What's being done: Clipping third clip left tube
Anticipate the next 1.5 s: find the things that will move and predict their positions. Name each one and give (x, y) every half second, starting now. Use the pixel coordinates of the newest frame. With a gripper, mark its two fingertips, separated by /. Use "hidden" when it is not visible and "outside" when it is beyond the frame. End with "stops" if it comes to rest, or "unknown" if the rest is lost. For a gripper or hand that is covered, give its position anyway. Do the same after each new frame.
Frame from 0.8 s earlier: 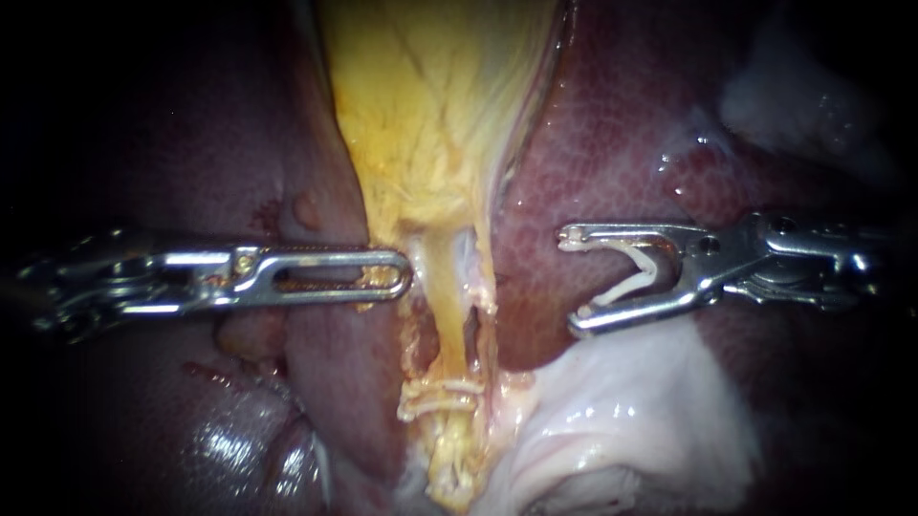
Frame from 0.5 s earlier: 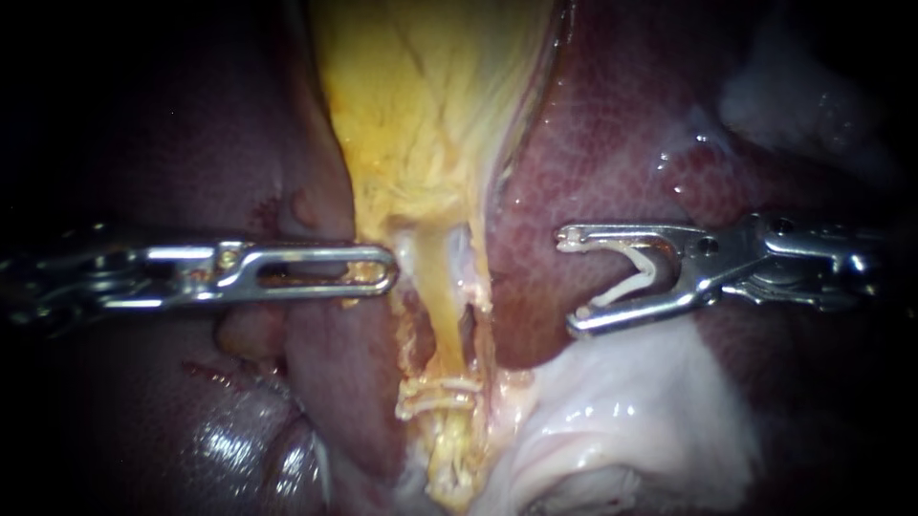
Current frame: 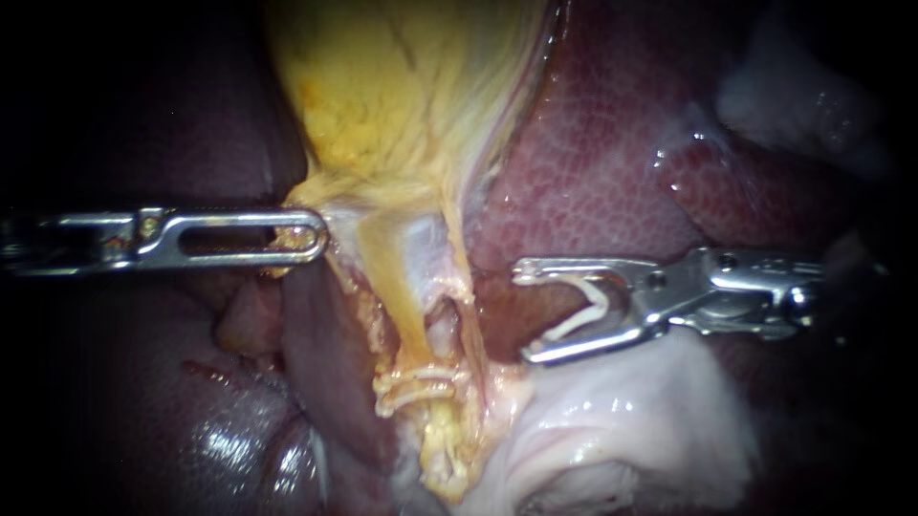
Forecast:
white surgical clip: (567, 310) (486, 348) (441, 369) (416, 359)
right gripper: (512, 271)/(522, 355) (443, 313)/(448, 389) (404, 336)/(401, 407) (372, 329)/(378, 395)

